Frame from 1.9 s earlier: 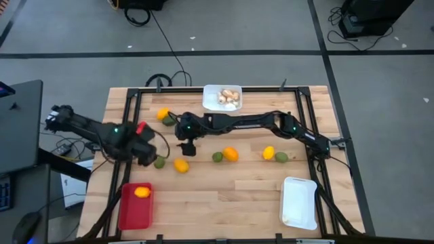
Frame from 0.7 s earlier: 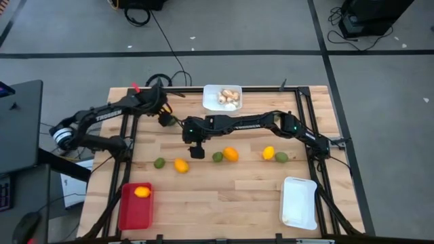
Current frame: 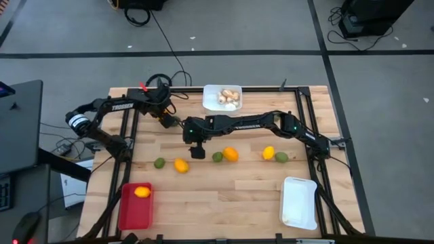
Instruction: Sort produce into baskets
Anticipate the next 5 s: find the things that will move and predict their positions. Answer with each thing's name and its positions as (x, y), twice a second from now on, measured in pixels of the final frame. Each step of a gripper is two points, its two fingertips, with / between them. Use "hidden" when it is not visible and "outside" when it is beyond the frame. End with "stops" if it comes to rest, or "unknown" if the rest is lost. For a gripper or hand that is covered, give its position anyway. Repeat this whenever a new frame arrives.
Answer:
orange fruit: (163, 113) (158, 116) (149, 135) hidden hidden (132, 218) stops
orange fruit: (181, 165) (181, 165) (181, 165) (181, 165) (181, 165) (181, 165) (181, 163) (182, 160) (175, 169) (164, 183) (163, 179)
robot's left gripper: (160, 113)/(166, 118) (156, 108)/(161, 114) (146, 136)/(152, 142) (144, 171)/(149, 177) (138, 201)/(144, 209) (130, 195)/(139, 208) (130, 181)/(140, 194) (132, 176)/(140, 190) (145, 162)/(153, 177) (158, 174)/(161, 190) (157, 169)/(161, 186)
robot's right gripper: (190, 151)/(190, 137) (190, 152)/(190, 138) (191, 148)/(192, 134) (179, 146)/(181, 133) (178, 159)/(178, 144) (177, 169)/(177, 153) (180, 169)/(182, 155) (181, 167)/(184, 154) (175, 181)/(173, 172) (164, 190)/(163, 178) (164, 185)/(162, 173)

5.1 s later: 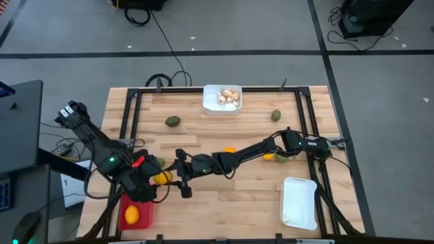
orange fruit: (163, 178) (162, 177) (143, 196) (142, 196) (143, 205) stops
orange fruit: (231, 154) (231, 154) hidden hidden hidden hidden (231, 154) (229, 154) (227, 153) (222, 155) (217, 157)
robot's left gripper: (157, 168)/(160, 185) (162, 171)/(164, 180) (140, 192)/(141, 201) (133, 188)/(139, 203) (153, 170)/(158, 186) (179, 159)/(182, 175) (198, 152)/(200, 168) (201, 149)/(202, 164) (200, 144)/(204, 159) (207, 147)/(211, 162) (212, 148)/(216, 162)
robot's right gripper: (163, 184)/(162, 173) (163, 185)/(162, 171) (179, 179)/(178, 164) (188, 173)/(187, 160) (209, 158)/(210, 144) (237, 152)/(239, 139) (236, 155)/(240, 144) (231, 157)/(234, 146) (227, 160)/(230, 151) (221, 159)/(223, 150) (218, 165)/(218, 155)

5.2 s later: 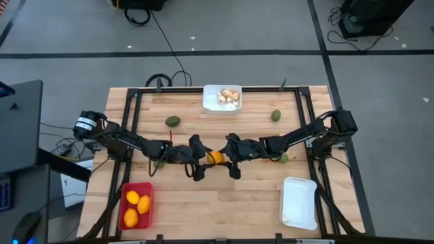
orange fruit: (216, 158) (194, 171) (173, 183) hidden (143, 192) stops
yellow lemon: (269, 152) (269, 152) (269, 152) (269, 152) (269, 152) (269, 152) (268, 151) (258, 150) (246, 149) (234, 146) (226, 139)
robot's left gripper: (213, 151)/(215, 164) (212, 152)/(213, 162) (173, 168)/(173, 178) (140, 185)/(142, 195) (132, 184)/(136, 198) (155, 171)/(158, 188) (184, 161)/(187, 177) (191, 156)/(196, 172) (195, 154)/(200, 170) (207, 140)/(215, 154) (215, 130)/(222, 143)
robot's right gripper: (217, 165)/(217, 154) (217, 166)/(216, 154) (234, 163)/(235, 151) (240, 166)/(240, 155) (243, 162)/(244, 152) (263, 154)/(264, 144) (271, 158)/(271, 144) (267, 158)/(274, 145) (265, 154)/(269, 147) (229, 153)/(230, 144) (222, 141)/(224, 131)

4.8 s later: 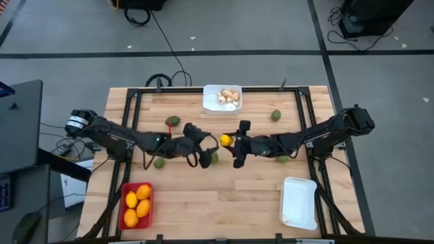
yellow lemon: (227, 140) (226, 137) (226, 136) (226, 135) (213, 134) (184, 162) (155, 182) (140, 195) (135, 202) stops
robot's left gripper: (211, 134)/(219, 147) (214, 124)/(222, 137) (222, 130)/(228, 143) (224, 129)/(228, 137) (216, 128)/(219, 136) (184, 156)/(186, 165) (154, 179)/(157, 188) (137, 185)/(142, 195) (140, 170)/(148, 182) (151, 142)/(160, 152) (166, 123)/(174, 132)
robot's right gripper: (222, 144)/(224, 134) (222, 141)/(224, 131) (221, 141)/(223, 131) (221, 141)/(223, 131) (224, 142)/(229, 129) (227, 143)/(232, 129) (232, 143)/(237, 131) (231, 141)/(237, 129) (231, 140)/(236, 129) (228, 139)/(233, 128) (227, 138)/(233, 127)

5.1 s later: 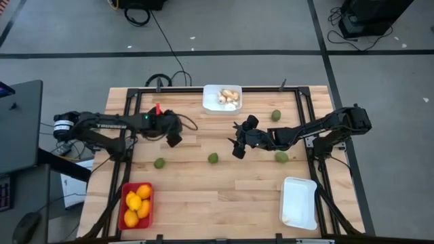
dark green avocado: hidden hidden hidden hidden (212, 146) (217, 146) (222, 148) (226, 151) (229, 155) hidden hidden
robot's left gripper: (168, 120)/(175, 130) (172, 116)/(177, 126) (172, 115)/(177, 124) (182, 118)/(185, 125) (213, 142)/(211, 150) (218, 142)/(217, 149) (224, 144)/(222, 151) (226, 145)/(224, 152) (228, 133)/(228, 144) (232, 122)/(233, 134) (233, 121)/(234, 133)
robot's right gripper: (228, 138)/(233, 127) (233, 141)/(238, 130) (232, 142)/(237, 131) (228, 141)/(233, 131) (224, 156)/(224, 143) (223, 158)/(221, 143) (223, 158)/(220, 142) (222, 154)/(220, 145) (232, 159)/(232, 151) (265, 169)/(266, 160) (294, 196)/(297, 187)

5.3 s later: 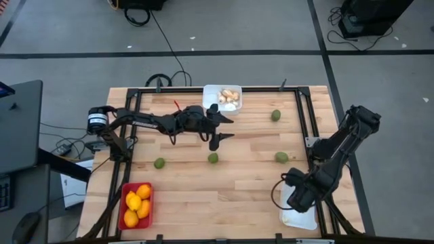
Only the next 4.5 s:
oval green fruit: (276, 115) (276, 115) (276, 115) (276, 115) hidden hidden hidden hidden (243, 147) (241, 149)
robot's left gripper: (233, 122)/(234, 134) (234, 122)/(235, 134) (234, 123)/(235, 135) (233, 125)/(233, 136) (227, 130)/(227, 142) (227, 130)/(227, 141) (228, 129)/(228, 141) (231, 130)/(233, 141) (240, 143)/(240, 152) (243, 146)/(243, 152)
robot's right gripper: (300, 196)/(306, 188) (305, 194)/(313, 183) (281, 176)/(290, 165) (274, 129)/(287, 123) (268, 119)/(280, 115) (270, 118)/(281, 116) (270, 118)/(275, 117) (251, 139)/(254, 134) (242, 152)/(244, 146) (241, 154)/(243, 147)

